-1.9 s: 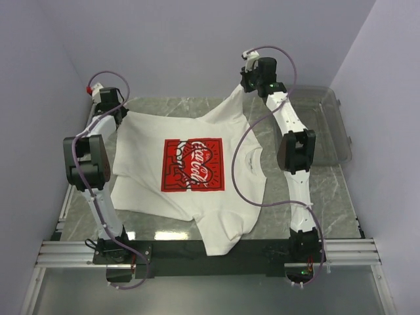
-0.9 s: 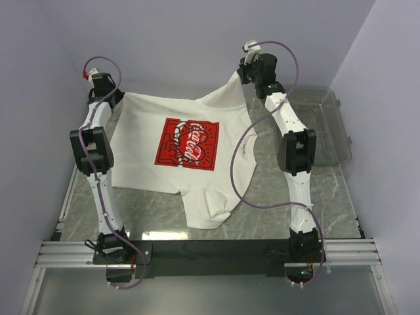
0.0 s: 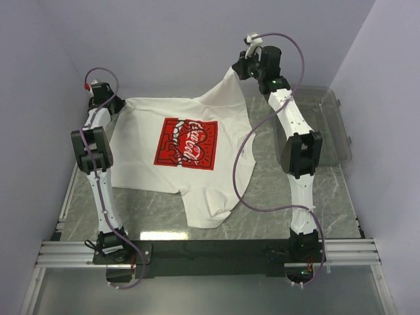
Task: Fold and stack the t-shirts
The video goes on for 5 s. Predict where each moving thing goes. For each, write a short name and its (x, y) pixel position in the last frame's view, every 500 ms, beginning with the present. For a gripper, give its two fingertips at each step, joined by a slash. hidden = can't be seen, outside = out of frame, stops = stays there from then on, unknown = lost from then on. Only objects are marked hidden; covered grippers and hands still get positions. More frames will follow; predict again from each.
white t-shirt with red print: (187, 147) (188, 146) (188, 146) (188, 146) (185, 151) (184, 155) (183, 157) (183, 157) (182, 159) stops
robot's left gripper: (125, 103)/(125, 103) (126, 100)/(126, 100) (129, 94)/(130, 94) (127, 94)/(127, 93) (122, 97)/(122, 97) (121, 97)/(121, 97) (120, 98)/(120, 98) (116, 97)/(116, 97) (115, 101)/(115, 101) (113, 106)/(114, 106) (106, 112)/(114, 110)
robot's right gripper: (233, 66)/(233, 66) (244, 65)/(244, 65) (240, 68)/(240, 68) (241, 70)/(241, 70) (239, 83)/(239, 83) (230, 101)/(230, 101) (228, 111)/(228, 111) (228, 115)/(228, 115) (226, 122)/(226, 122) (227, 126)/(227, 126) (228, 127)/(228, 127)

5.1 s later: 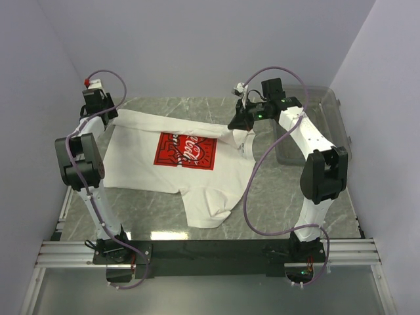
robot's left gripper: (104, 113)/(113, 111) (103, 120)/(111, 116) (99, 122)/(108, 118) (94, 119)/(105, 113) (93, 124)/(105, 116) (97, 125)/(109, 118) (98, 127)/(110, 119) (98, 127)/(110, 119) (98, 128)/(111, 120) (99, 129)/(112, 122) (108, 137)/(119, 129)
robot's right gripper: (228, 127)/(228, 127) (229, 129)/(229, 129) (230, 133)/(230, 133) (224, 164)/(225, 156) (214, 143)/(221, 141) (217, 145)/(222, 144) (218, 147)/(218, 147) (208, 156)/(208, 156) (197, 180)/(199, 173) (202, 150)/(208, 146) (195, 164)/(200, 159)

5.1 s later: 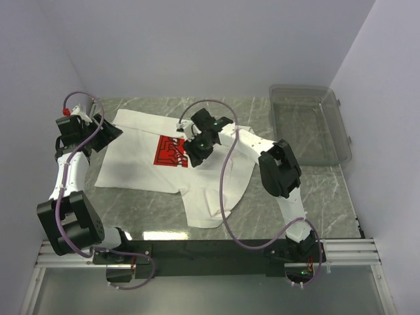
robot's left gripper: (111, 139)/(121, 131) (116, 145)/(126, 137) (117, 146)/(127, 138) (117, 147)/(127, 138) (118, 147)/(127, 138) (118, 147)/(127, 138) (118, 147)/(127, 138) (118, 147)/(128, 138) (118, 148)/(128, 139) stops
robot's right gripper: (193, 166)/(198, 161) (190, 171)/(195, 165) (192, 168)/(194, 165) (192, 168)/(192, 168) (187, 168)/(190, 165) (188, 170)/(191, 167) (189, 168)/(189, 168) (184, 166)/(184, 166) (179, 169)/(185, 165) (227, 159)/(231, 158) (235, 136)/(240, 135)

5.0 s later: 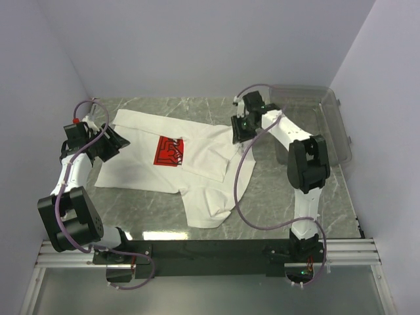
white t-shirt with red print: (179, 163) (179, 163) (179, 163) (179, 163) (180, 163) (180, 163) (180, 163) (180, 163) (180, 163) (178, 157) (177, 154)
robot's left gripper: (119, 151)/(129, 142) (119, 151)/(129, 142) (120, 153)/(130, 144) (120, 153)/(130, 144) (120, 152)/(129, 144) (115, 151)/(126, 142) (99, 157)/(112, 140) (103, 174)/(115, 155) (103, 177)/(114, 158) (103, 177)/(114, 158) (106, 174)/(118, 156)
robot's right gripper: (233, 143)/(238, 142) (242, 134)/(248, 134) (244, 129)/(250, 129) (244, 133)/(246, 133) (250, 134)/(250, 134) (241, 132)/(252, 131) (231, 192)/(226, 179) (225, 223)/(219, 214) (214, 221)/(214, 220) (199, 174)/(199, 174) (214, 159)/(218, 154)

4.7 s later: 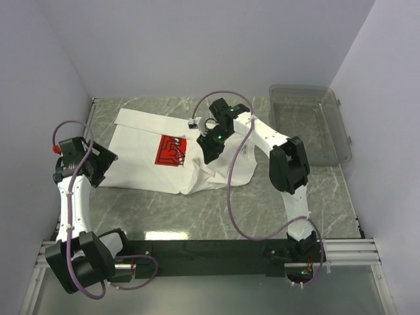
white t-shirt with red print: (177, 154) (177, 154) (177, 154) (177, 154) (177, 154) (177, 154) (178, 150) (178, 147) stops
robot's left gripper: (104, 176)/(116, 158) (108, 171)/(120, 154) (109, 175)/(120, 158) (109, 188)/(118, 170) (102, 188)/(108, 174) (104, 185)/(104, 185) (100, 172)/(100, 172) (101, 156)/(101, 156) (109, 141)/(109, 141) (114, 139)/(114, 139) (115, 139)/(115, 139)
robot's right gripper: (205, 163)/(207, 160) (211, 162)/(215, 157) (206, 171)/(210, 164) (209, 166)/(209, 166) (205, 163)/(205, 163) (206, 161)/(206, 161) (226, 153)/(226, 153) (235, 147)/(235, 147) (238, 140)/(238, 140) (236, 135)/(236, 135) (233, 129)/(233, 129)

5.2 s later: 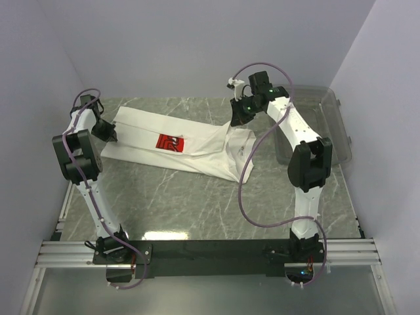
robot's left gripper: (116, 141)/(116, 141) (117, 142)/(117, 142) (117, 142)/(117, 142) (113, 141)/(120, 131) (99, 127)/(112, 112) (100, 150)/(112, 135) (100, 150)/(112, 135) (102, 150)/(113, 135) (102, 151)/(114, 136) (107, 155)/(118, 140) (113, 167)/(119, 155)
robot's right gripper: (231, 125)/(231, 125) (226, 128)/(226, 128) (226, 126)/(229, 125) (220, 129)/(228, 123) (213, 158)/(214, 148) (214, 158)/(215, 149) (213, 153)/(213, 151) (208, 136)/(208, 135) (190, 136)/(194, 121) (217, 153)/(222, 142) (225, 168)/(230, 160)

